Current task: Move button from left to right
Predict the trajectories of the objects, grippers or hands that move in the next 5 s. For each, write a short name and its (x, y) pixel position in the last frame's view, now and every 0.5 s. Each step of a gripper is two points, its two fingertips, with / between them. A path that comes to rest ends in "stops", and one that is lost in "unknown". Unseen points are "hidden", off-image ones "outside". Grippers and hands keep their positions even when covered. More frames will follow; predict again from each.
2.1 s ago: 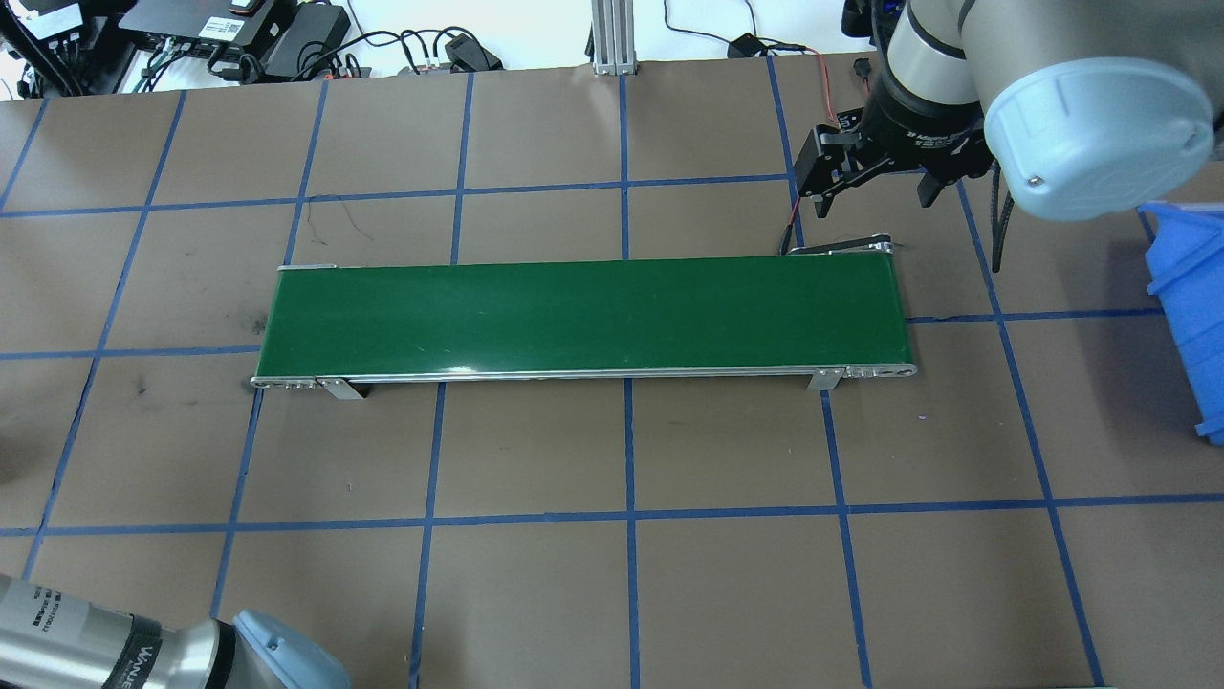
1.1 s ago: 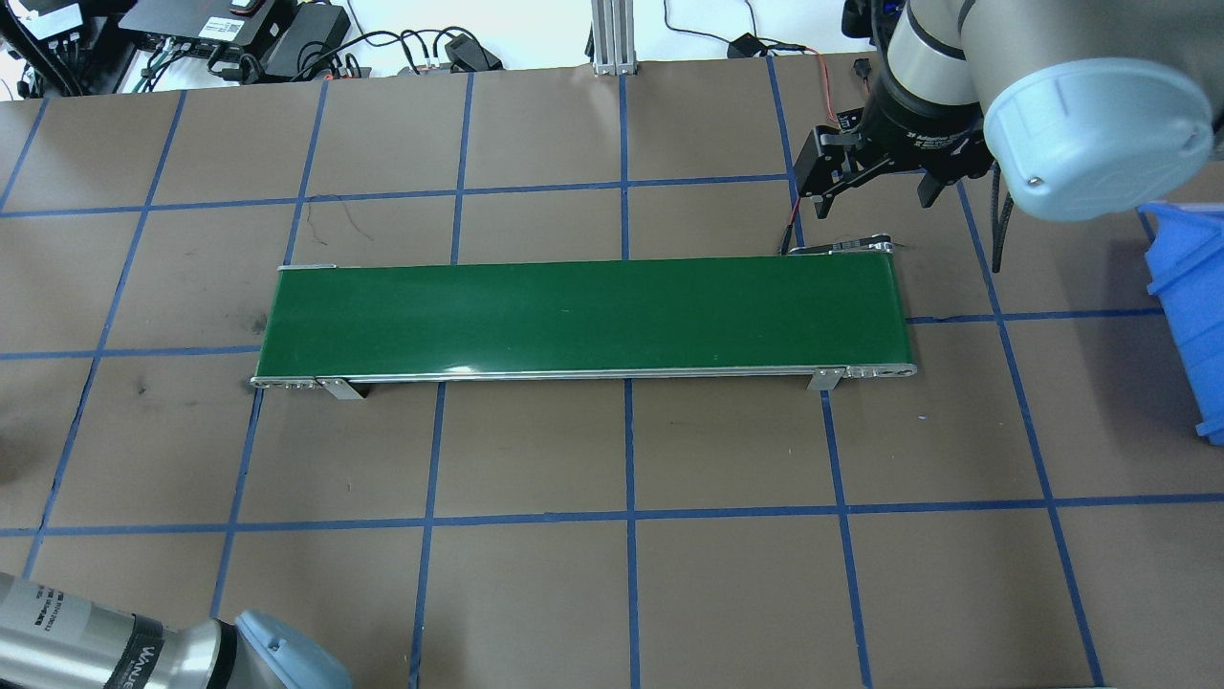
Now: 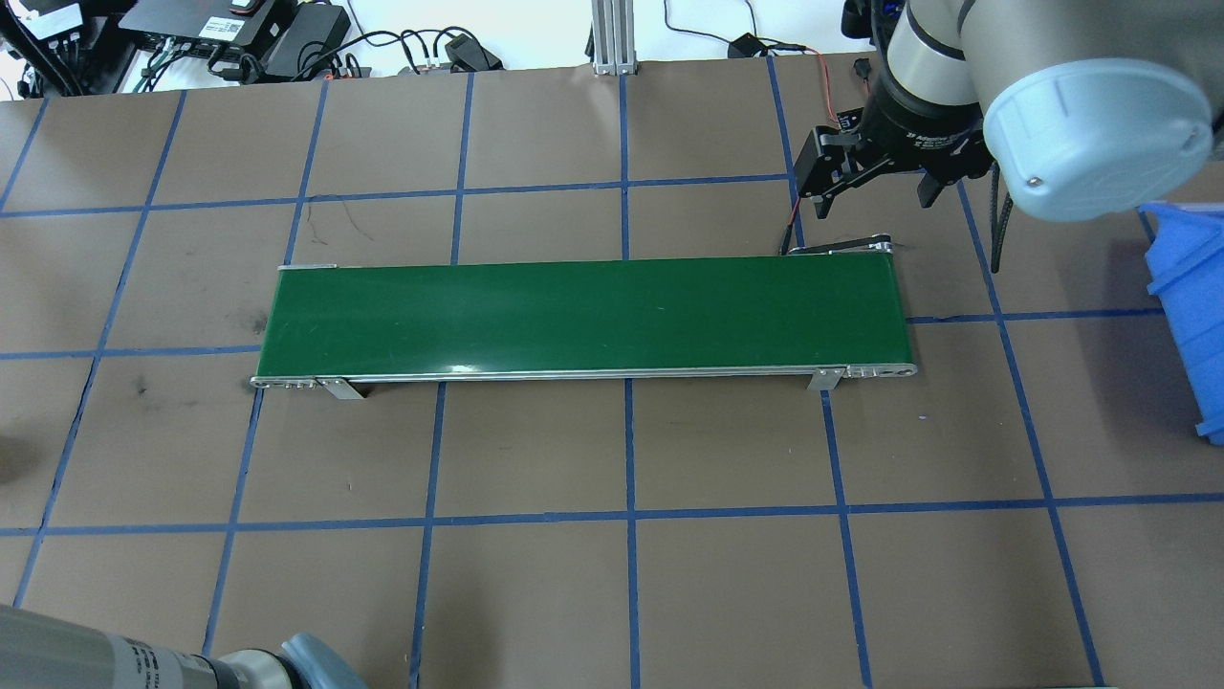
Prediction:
green push button with white base: hidden (82, 229) (194, 245) (271, 290) (293, 295) (299, 296) (304, 301) (309, 308) (331, 311) (380, 310) (424, 308)
left gripper: outside (85, 256)/(116, 226) (195, 271)/(220, 240) (273, 311)/(289, 281) (295, 316)/(309, 285) (300, 317)/(313, 286) (303, 321)/(317, 289) (304, 327)/(320, 295) (298, 338)/(320, 290) (274, 342)/(308, 277) (267, 312)/(328, 250)

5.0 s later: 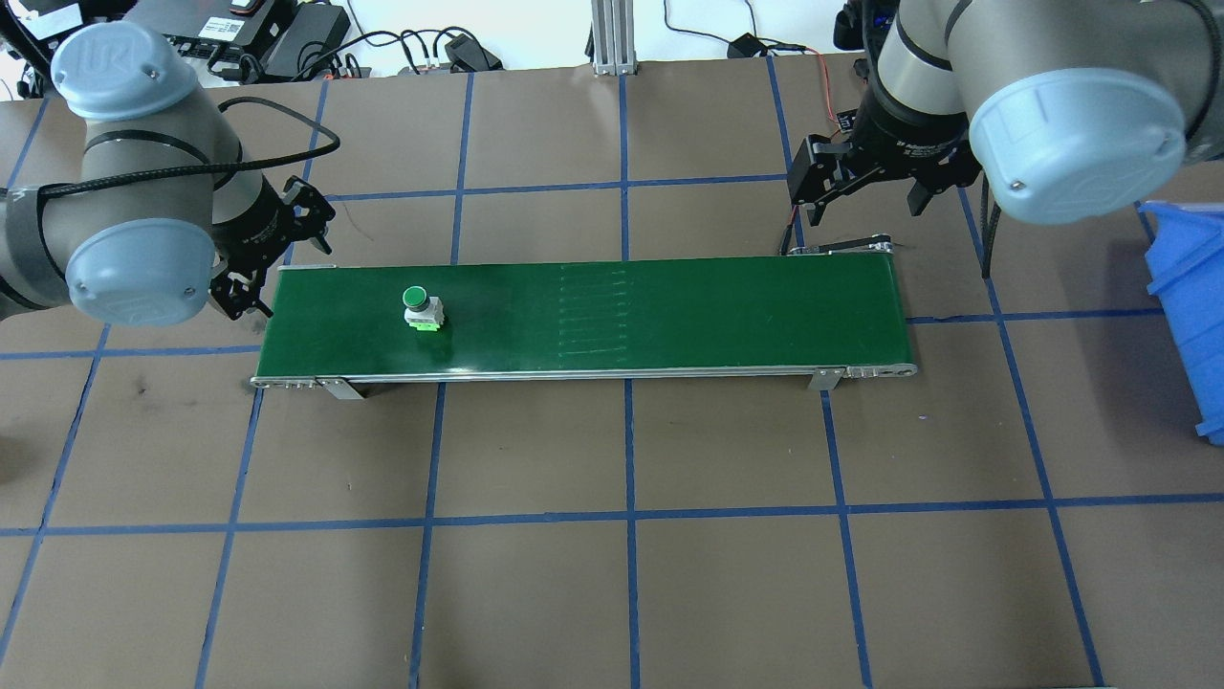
green push button with white base: (423, 308) (457, 308) (511, 306) (556, 305) (602, 304) (640, 304) (700, 302) (748, 300) (791, 296) (833, 276) (938, 225)
left gripper: (268, 314)/(327, 251) (250, 279)/(338, 230) (117, 201)/(254, 176) (148, 193)/(280, 171) (152, 181)/(282, 164) stops
right gripper: (813, 224)/(914, 214) (788, 257)/(877, 248) (780, 279)/(859, 272) (782, 273)/(855, 279) (783, 267)/(856, 283) (770, 262)/(845, 283) (722, 264)/(798, 283) (719, 286)/(796, 300) (758, 301)/(820, 301) (813, 285)/(853, 276) (916, 239)/(954, 224)

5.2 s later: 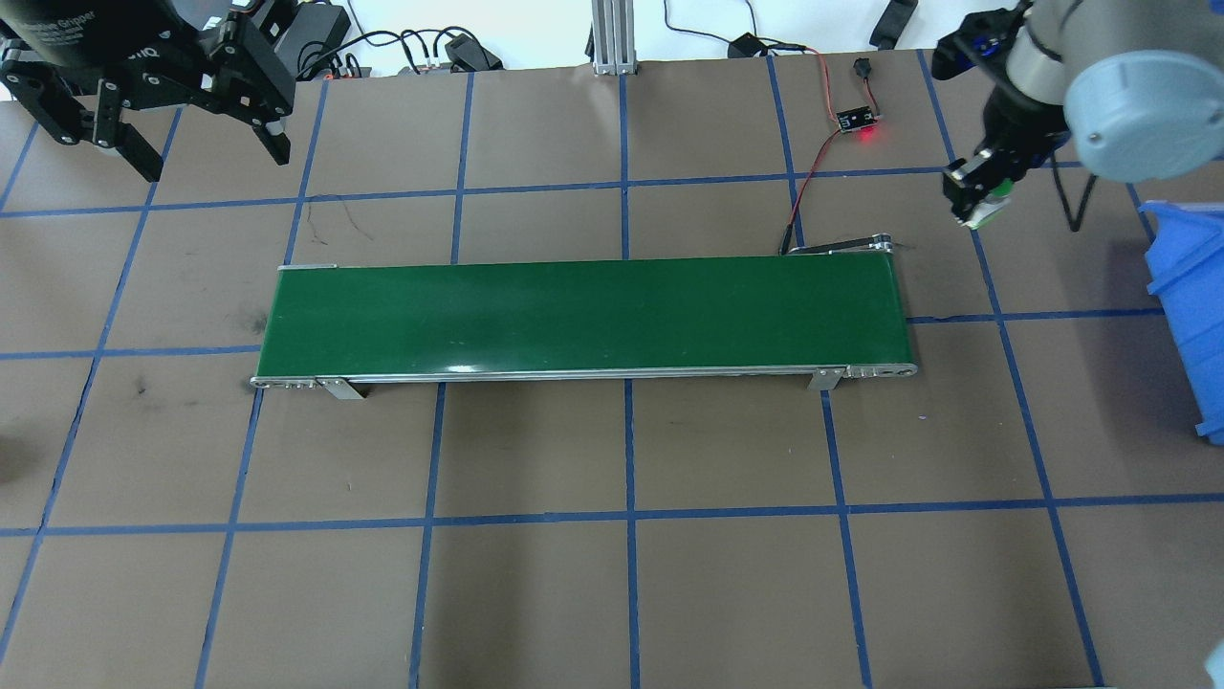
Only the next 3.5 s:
green push button with white base: (985, 203) (1161, 211) hidden hidden hidden hidden hidden hidden
right gripper: (962, 218)/(998, 201) (1136, 218)/(1174, 207) outside outside outside outside (1124, 247)/(1222, 207) (989, 232)/(1089, 197)

